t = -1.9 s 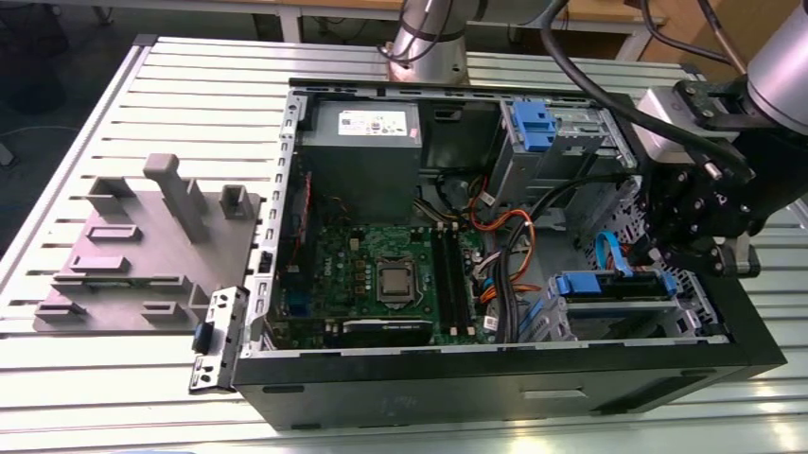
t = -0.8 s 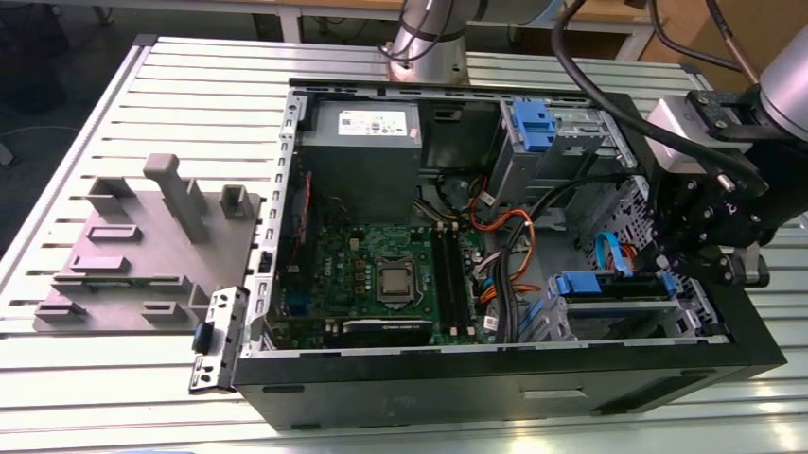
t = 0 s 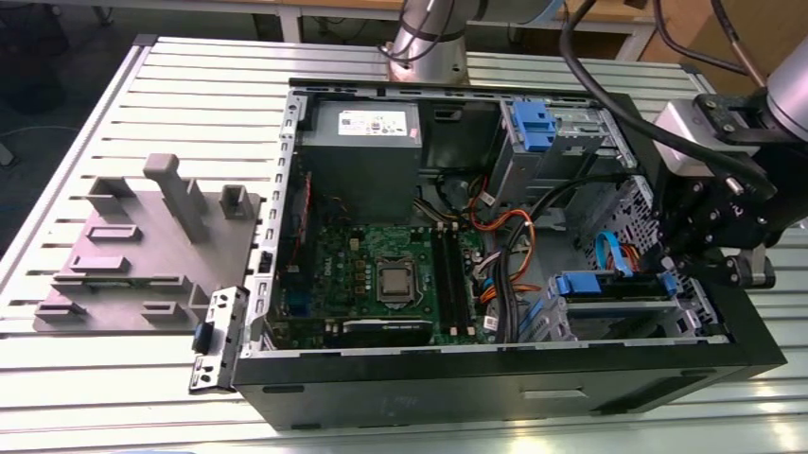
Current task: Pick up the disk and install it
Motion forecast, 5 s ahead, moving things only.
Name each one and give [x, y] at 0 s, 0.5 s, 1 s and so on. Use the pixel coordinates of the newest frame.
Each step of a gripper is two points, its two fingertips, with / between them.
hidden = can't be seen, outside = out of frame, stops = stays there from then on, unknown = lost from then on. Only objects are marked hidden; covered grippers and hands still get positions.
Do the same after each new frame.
black robot gripper: [640, 270]/[636, 264] [639, 270]/[636, 264] [639, 271]/[635, 265] [638, 272]/[634, 265] [638, 272]/[634, 266] [641, 269]/[637, 263] [645, 266]/[641, 260] [648, 263]/[644, 257] stops

